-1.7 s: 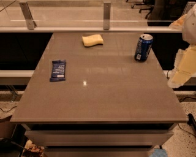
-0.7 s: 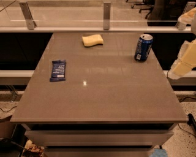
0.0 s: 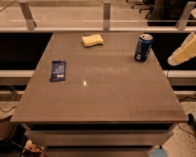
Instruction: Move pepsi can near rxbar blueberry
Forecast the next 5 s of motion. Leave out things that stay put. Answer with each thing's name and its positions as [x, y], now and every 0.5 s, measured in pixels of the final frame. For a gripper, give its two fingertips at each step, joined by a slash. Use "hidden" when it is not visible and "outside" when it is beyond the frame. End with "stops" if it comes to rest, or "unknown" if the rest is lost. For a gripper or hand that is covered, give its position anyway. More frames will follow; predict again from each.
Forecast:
white robot gripper with yellow fingers: [170, 61]/[192, 13] [167, 58]/[190, 16] [164, 55]/[188, 19] [164, 56]/[188, 20] [162, 54]/[186, 22] [157, 53]/[182, 26] [152, 52]/[175, 29] [146, 51]/[167, 32] [141, 52]/[161, 33] [138, 50]/[155, 35] [138, 46]/[148, 37]

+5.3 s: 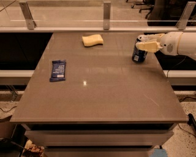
blue Pepsi can: [141, 49] [140, 49] [139, 48] [137, 46] [131, 45] [122, 45] [110, 47] [99, 50] [90, 52] [84, 55] [78, 57]
white robot gripper with yellow fingers: [138, 45]/[147, 37] [137, 45]/[146, 37] [136, 45]/[145, 37] [133, 42]/[142, 34] [127, 41]/[136, 32] [118, 41]/[127, 32] [105, 43]/[114, 33] [93, 46]/[104, 36] [83, 48]/[94, 39] [77, 51]/[88, 42] [70, 54]/[82, 44]

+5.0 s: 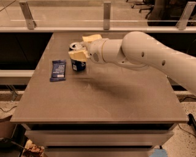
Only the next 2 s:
blue Pepsi can: [78, 57] [75, 58] [74, 59] [73, 59] [72, 60]
white robot gripper with yellow fingers: [70, 54]/[82, 44] [67, 55]/[80, 45] [66, 56]/[78, 45] [63, 59]/[79, 44] [58, 66]/[86, 41]

